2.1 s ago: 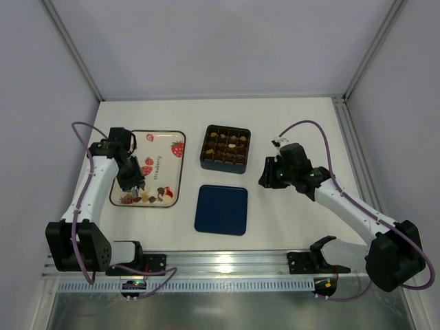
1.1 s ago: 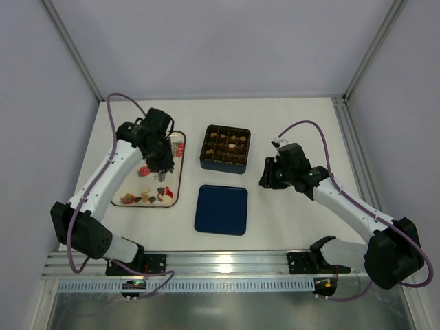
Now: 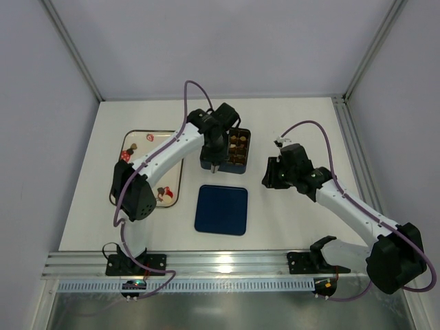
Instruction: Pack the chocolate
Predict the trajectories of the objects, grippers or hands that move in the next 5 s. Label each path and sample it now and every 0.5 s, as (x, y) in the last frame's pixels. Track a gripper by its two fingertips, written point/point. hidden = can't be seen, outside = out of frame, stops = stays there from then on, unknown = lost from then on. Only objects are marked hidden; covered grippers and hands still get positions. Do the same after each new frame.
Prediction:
metal tongs: (215, 156) (217, 157) (209, 160) (170, 179) (157, 204) (158, 206) (160, 205) (162, 196) (166, 181) (206, 164) (229, 159)
robot's left gripper: (217, 165)/(223, 166) (218, 167)/(225, 167) (215, 167)/(224, 168) (165, 185)/(174, 183) (156, 210)/(166, 206) (156, 215)/(165, 211) (160, 212)/(167, 209) (159, 208)/(165, 206) (165, 187)/(171, 185) (213, 167)/(219, 167) (231, 168)/(237, 168)

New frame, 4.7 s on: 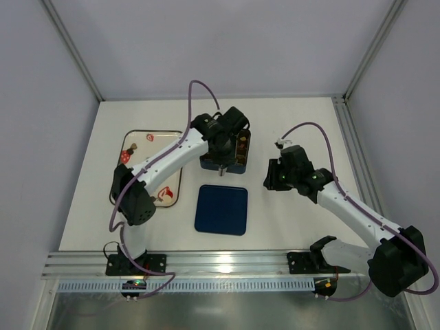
metal tongs: (223, 158) (231, 159) (231, 159) (201, 170) (155, 195) (144, 205) (144, 202) (145, 202) (146, 197) (149, 182) (172, 163)
robot's left gripper: (225, 166)/(231, 166) (231, 168)/(237, 168) (230, 168)/(238, 168) (212, 172)/(220, 172) (148, 206)/(157, 202) (141, 213)/(151, 209) (141, 212)/(151, 208) (142, 210)/(152, 206) (145, 209)/(152, 206) (147, 194)/(154, 192) (175, 170)/(182, 169)
robot's right gripper: (265, 184)/(272, 184) (266, 184)/(273, 183) (266, 184)/(273, 183) (265, 183)/(272, 183) (257, 184)/(264, 184) stops

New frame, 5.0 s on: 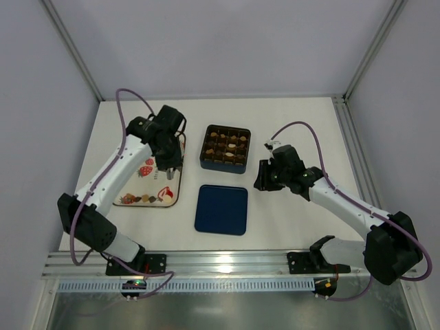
metal tongs: (170, 164) (186, 161) (199, 160) (202, 163) (212, 164) (221, 165) (260, 175) (289, 177) (295, 173) stops
robot's left gripper: (172, 171)/(179, 170) (197, 166)/(204, 165) (200, 169)/(207, 169) (198, 172)/(207, 172) (198, 171)/(208, 171) (215, 170)/(225, 170) (263, 184)/(273, 186) (279, 182)/(291, 187) (279, 179)/(297, 187) (278, 172)/(297, 180) (259, 156)/(280, 160)
robot's right gripper: (255, 185)/(261, 185) (256, 185)/(263, 184) (256, 185)/(263, 184) (256, 185)/(263, 184) (257, 185)/(264, 184) (273, 163)/(280, 163) (293, 119)/(301, 122) (303, 120)/(311, 123) (307, 142)/(316, 145) (311, 144)/(322, 148) (306, 161)/(317, 164)

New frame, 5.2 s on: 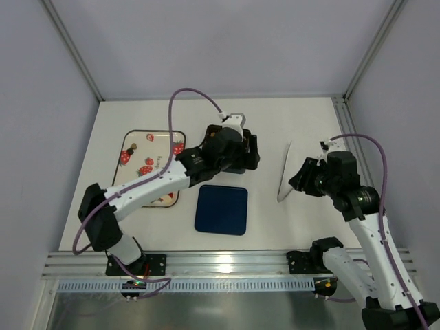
dark blue lid: (221, 210) (221, 210) (221, 210) (217, 210) (222, 210) (223, 210) (222, 206) (220, 188) (221, 186) stops
robot's left gripper: (237, 155)/(259, 157) (191, 189)/(212, 189) (180, 205)/(201, 204) (182, 215)/(201, 212) (188, 217)/(205, 213) (197, 215)/(211, 210) (211, 205)/(212, 205) (208, 185)/(209, 185) stops
robot's right gripper: (290, 181)/(300, 184) (256, 200)/(263, 201) (244, 204)/(251, 205) (241, 203)/(241, 203) (249, 204)/(249, 204) (248, 202)/(248, 202) (246, 202)/(246, 202) (244, 198)/(255, 195) (220, 216)/(232, 202) (220, 206)/(227, 196) (221, 196)/(222, 194)

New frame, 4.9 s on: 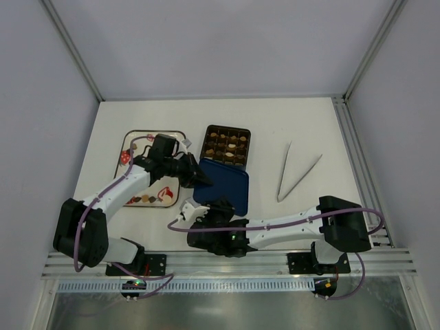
dark blue lid: (221, 186) (225, 180) hidden (233, 139) (229, 138) (225, 137) (223, 139) (226, 142) (229, 144) stops
robot's left gripper: (211, 184)/(212, 183) (205, 181)/(215, 171) (183, 130)/(193, 117) (178, 129)/(191, 117) (184, 138)/(197, 129) (188, 143)/(202, 135) (195, 148)/(208, 140) (198, 146)/(212, 139) (203, 147)/(216, 141) (206, 150)/(220, 144) (208, 149)/(222, 144)
robot's right gripper: (220, 198)/(222, 195) (224, 189)/(225, 188) (229, 179)/(231, 177) (231, 130)/(232, 130) (226, 129)/(227, 130) (228, 133)/(228, 134) (230, 136)/(230, 137) (234, 140)/(234, 141) (239, 142)/(240, 144) (249, 145)/(250, 149) (256, 148)/(257, 152)

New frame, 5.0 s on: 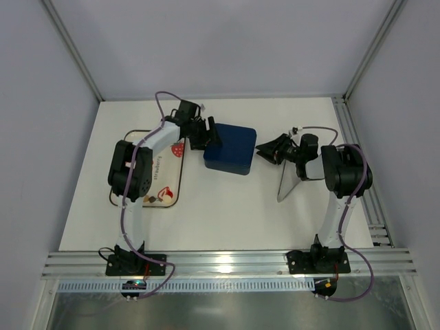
dark blue lid: (230, 144) (230, 144) (232, 145) (232, 145) (232, 145) (231, 144) (231, 144) (231, 146) (234, 147) (239, 149) (240, 152)
blue chocolate box: (230, 151) (230, 151) (232, 151) (232, 151) (232, 151) (231, 150) (231, 150) (231, 151) (234, 153) (239, 155) (240, 158)
robot's left gripper: (208, 149)/(222, 144) (208, 148)/(223, 144) (211, 146)/(226, 145) (212, 145)/(228, 146) (211, 145)/(227, 147) (211, 146)/(226, 146) (211, 146)/(225, 146) (211, 148)/(224, 148) (213, 152)/(226, 152) (216, 161)/(229, 160) (218, 169)/(230, 167)
robot's right gripper: (256, 148)/(257, 152) (255, 145)/(259, 152) (250, 140)/(257, 146) (249, 144)/(256, 150) (249, 145)/(255, 149) (249, 144)/(254, 148) (248, 146)/(254, 149) (247, 151)/(254, 155) (249, 142)/(258, 149) (250, 135)/(258, 140) (248, 135)/(255, 138)

